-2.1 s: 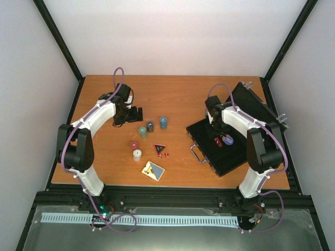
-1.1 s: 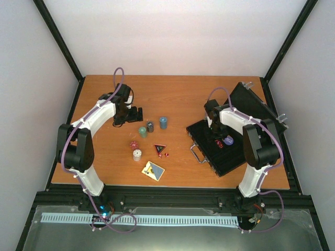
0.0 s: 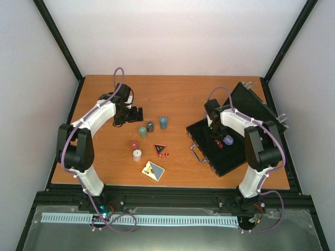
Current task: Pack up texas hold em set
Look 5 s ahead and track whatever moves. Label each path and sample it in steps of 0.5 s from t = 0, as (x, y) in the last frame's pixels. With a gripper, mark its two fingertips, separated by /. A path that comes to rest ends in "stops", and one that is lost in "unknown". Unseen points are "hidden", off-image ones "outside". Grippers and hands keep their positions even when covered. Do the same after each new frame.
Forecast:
robot's right gripper: (208, 140)/(217, 138) (210, 137)/(218, 135) (208, 139)/(217, 137) (210, 145)/(219, 143) (214, 144)/(223, 143) (215, 142)/(224, 140) (215, 143)/(224, 141) (214, 143)/(223, 141) (212, 132)/(222, 129) (206, 135)/(215, 133) (206, 137)/(215, 135)

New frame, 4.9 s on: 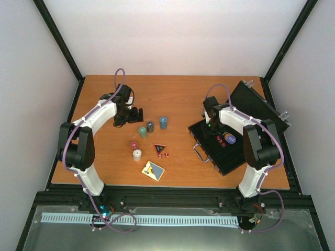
robot's right gripper: (206, 136)/(214, 134) (207, 138)/(216, 136) (201, 137)/(212, 134) (170, 145)/(179, 138) (164, 154)/(171, 147) (165, 156)/(171, 150) (167, 154)/(169, 152) (176, 141)/(178, 139) (213, 135)/(216, 135) (216, 137)/(218, 136) (216, 137)/(219, 136)

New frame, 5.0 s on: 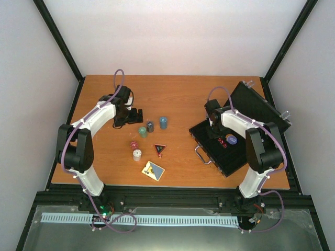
black poker case: (240, 131) (240, 131) (240, 131) (241, 131) (242, 131) (242, 131) (241, 130) (237, 128) (232, 125) stops
red die: (219, 139) (219, 139) (219, 139) hidden (221, 139) hidden hidden hidden (211, 129) hidden hidden
robot's right gripper: (217, 137)/(219, 136) (218, 138)/(221, 138) (216, 134)/(218, 133) (217, 135)/(220, 134) (223, 139)/(225, 138) (225, 141)/(228, 140) (216, 142)/(219, 141) (205, 137)/(207, 137) (202, 127)/(204, 127) (213, 133)/(215, 132) (214, 138)/(217, 138)

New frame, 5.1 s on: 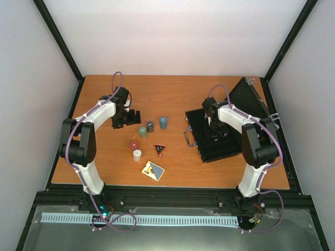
robot's right gripper: (214, 139)/(217, 138) (214, 135)/(216, 135) (213, 134)/(216, 133) (211, 136)/(219, 135) (208, 136)/(216, 135) (206, 135)/(213, 134) (202, 135)/(209, 134) (206, 135)/(213, 133) (204, 136)/(210, 135) (204, 136)/(210, 135) (194, 125)/(200, 124)

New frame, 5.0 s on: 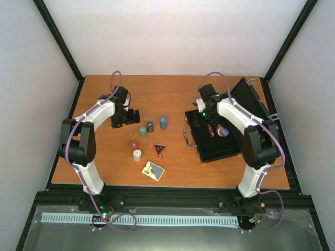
red die: (160, 156) (160, 156) hidden hidden hidden hidden hidden hidden hidden (214, 138) (214, 138)
robot's right gripper: (195, 125)/(201, 124) (164, 135)/(172, 131) (157, 155)/(164, 148) (158, 159)/(163, 153) (158, 157)/(160, 155) (177, 140)/(179, 139) (211, 140)/(213, 140) (213, 137)/(215, 136) (212, 137)/(216, 135) (209, 136)/(218, 134) (183, 130)/(194, 126)

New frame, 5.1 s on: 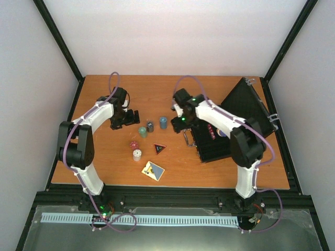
black and red triangular marker: (159, 149) (159, 149) (159, 149) (159, 148) (160, 148) (171, 134) (204, 130) (218, 129) (223, 131) (222, 132) (219, 133)
robot's right gripper: (175, 131)/(187, 126) (156, 146)/(172, 137) (154, 153)/(170, 144) (156, 151)/(167, 144) (157, 150)/(167, 144) (165, 136)/(176, 130) (202, 128)/(214, 125) (216, 130)/(228, 127) (219, 131)/(231, 128) (217, 132)/(230, 129) (216, 132)/(231, 129)

